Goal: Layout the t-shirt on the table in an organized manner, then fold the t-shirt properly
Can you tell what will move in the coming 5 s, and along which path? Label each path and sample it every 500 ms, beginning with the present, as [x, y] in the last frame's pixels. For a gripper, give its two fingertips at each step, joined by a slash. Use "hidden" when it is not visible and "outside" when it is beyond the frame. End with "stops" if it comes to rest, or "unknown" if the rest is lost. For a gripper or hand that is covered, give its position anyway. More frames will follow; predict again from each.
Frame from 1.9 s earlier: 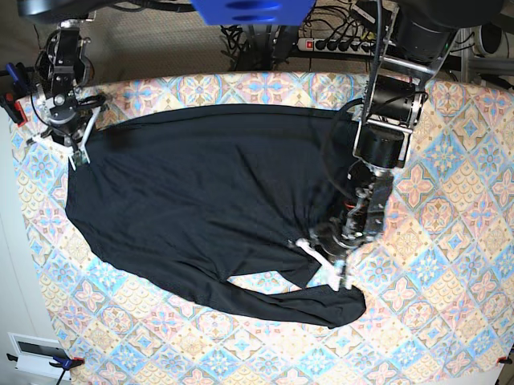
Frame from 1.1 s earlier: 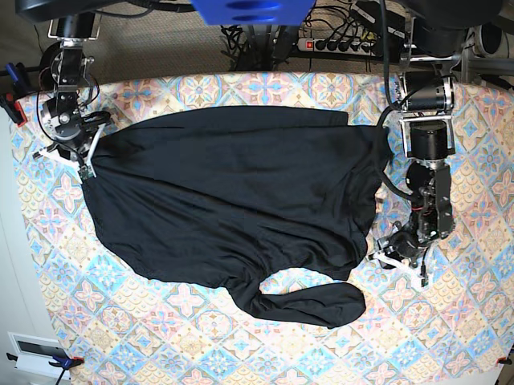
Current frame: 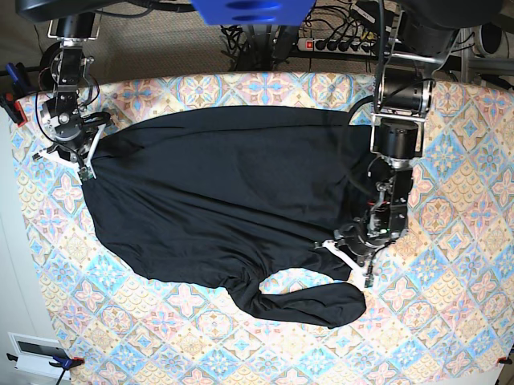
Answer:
black long-sleeved t-shirt: [231, 201] [245, 201] [259, 201] [262, 201] [264, 201] [264, 201] [257, 201] [248, 202] [229, 204] [225, 205] [225, 206]
robot's left gripper: [343, 260]/[340, 260] [407, 260]/[406, 261] [401, 253]/[392, 256] [418, 247]/[401, 254] [406, 229]/[387, 232] [405, 223]/[386, 226] [405, 223]/[386, 227] [405, 224]/[386, 227] [407, 246]/[388, 250] [355, 243]/[335, 243] [322, 262]/[314, 262]
robot's right gripper: [77, 154]/[76, 155] [76, 155]/[76, 155] [105, 195]/[102, 197] [145, 271]/[138, 274] [174, 270]/[161, 276] [179, 260]/[166, 265] [173, 241]/[161, 245] [116, 234]/[115, 235] [56, 217]/[55, 217] [56, 214]/[55, 214] [63, 216]/[62, 216]

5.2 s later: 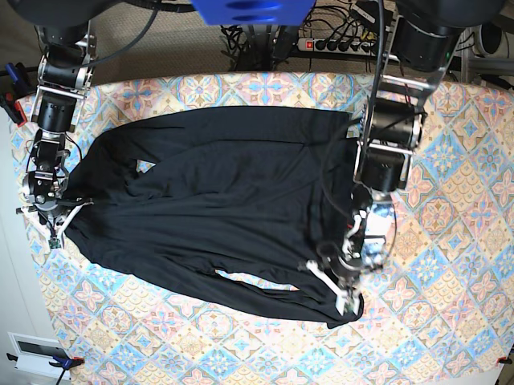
black long-sleeved t-shirt: [225, 207] [240, 215] [241, 216] [241, 216] [242, 216] [241, 219] [240, 219] [246, 217] [250, 214] [253, 211] [254, 210]
robot's left gripper: [332, 290]/[330, 290] [366, 324]/[363, 324] [388, 275]/[366, 279] [379, 197]/[357, 201] [354, 182]/[333, 186] [377, 232]/[377, 232] [409, 241]/[409, 241] [435, 198]/[428, 200] [445, 184]/[437, 187] [440, 166]/[423, 168] [438, 167]/[420, 172]
robot's right gripper: [61, 215]/[60, 215] [69, 216]/[68, 216] [71, 214]/[70, 214] [75, 215]/[74, 215] [80, 214]/[79, 214] [80, 214]/[79, 214] [81, 215]/[80, 215] [82, 212]/[81, 213] [84, 213]/[79, 213] [83, 201]/[76, 203] [98, 196]/[88, 197]

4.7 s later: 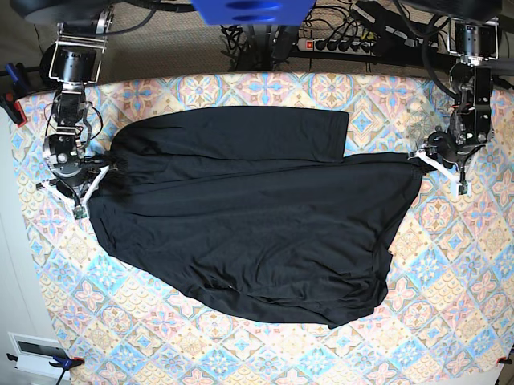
black long-sleeved t-shirt: [254, 210] [254, 210] [252, 210] [253, 210] [253, 210] [253, 210] [250, 210] [238, 211] stops
robot's left gripper: [441, 167]/[422, 169] [438, 167]/[419, 172] [436, 166]/[418, 171] [433, 165]/[415, 171] [433, 166]/[415, 171] [433, 166]/[415, 171] [430, 169]/[412, 175] [416, 184]/[398, 191] [390, 223]/[372, 229] [353, 237]/[336, 244] [382, 251]/[381, 251]
robot's right gripper: [86, 192]/[79, 193] [103, 186]/[93, 187] [91, 174]/[76, 173] [102, 180]/[87, 178] [112, 182]/[97, 181] [124, 184]/[112, 184] [87, 191]/[86, 191] [51, 185]/[51, 185] stops

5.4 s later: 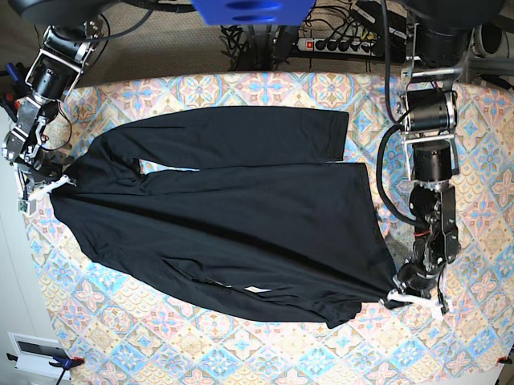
black long-sleeved t-shirt: [234, 214] [229, 214] [228, 214] [228, 214] [226, 215] [224, 215] [222, 216] stops
robot's left gripper: [404, 302]/[404, 302] [412, 318]/[409, 320] [409, 337]/[388, 346] [381, 237]/[364, 242] [361, 225]/[351, 228] [355, 274]/[354, 274] [364, 287]/[363, 287] [382, 253]/[375, 258] [358, 217]/[348, 224] [356, 250]/[355, 250] [389, 279]/[389, 280]

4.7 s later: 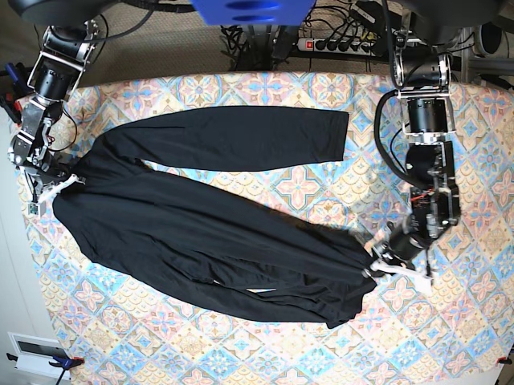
black long-sleeved t-shirt: [218, 217] [221, 216] [225, 216] [224, 216] [223, 216] [223, 216] [223, 216] [223, 216] [225, 215] [227, 215] [233, 214]
robot's left gripper: [373, 276]/[372, 276] [389, 251]/[388, 251] [416, 242]/[413, 243] [445, 226]/[431, 236] [411, 185]/[400, 197] [408, 181]/[397, 193] [388, 186]/[376, 197] [356, 198]/[343, 209] [350, 211]/[339, 222] [374, 225]/[373, 225] [412, 226]/[412, 226]
robot's right gripper: [64, 185]/[64, 185] [65, 183]/[64, 183] [65, 183]/[65, 183] [65, 182]/[65, 182] [86, 187]/[75, 186] [89, 175]/[77, 172] [95, 173]/[85, 171] [93, 172]/[90, 171] [93, 172]/[90, 171] [93, 172]/[90, 171] [96, 160]/[89, 159]

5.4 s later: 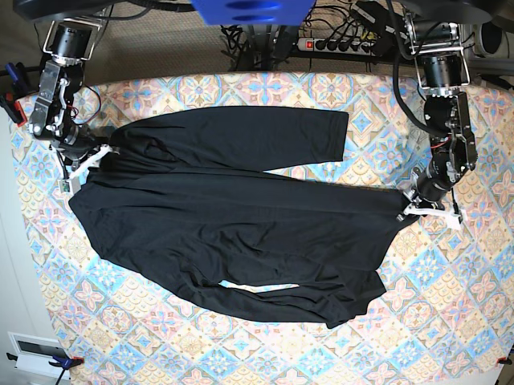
black long-sleeved t-shirt: [238, 213] [238, 213] [243, 210] [264, 206] [264, 206] [264, 206] [255, 208] [251, 207] stops
robot's left gripper: [407, 217]/[406, 218] [406, 215]/[405, 215] [403, 189]/[402, 189] [435, 185]/[435, 186] [436, 183]/[435, 183] [435, 183]/[435, 183] [414, 181]/[413, 182] [407, 175]/[404, 177] [404, 150]/[390, 161] [379, 133]/[364, 144] [343, 135]/[324, 141]
robot's right gripper: [110, 161]/[101, 160] [100, 159]/[100, 159] [70, 138]/[70, 138] [113, 191]/[100, 191] [114, 176]/[100, 176] [106, 204]/[105, 203] [74, 211]/[73, 211] [67, 209]/[66, 209] stops

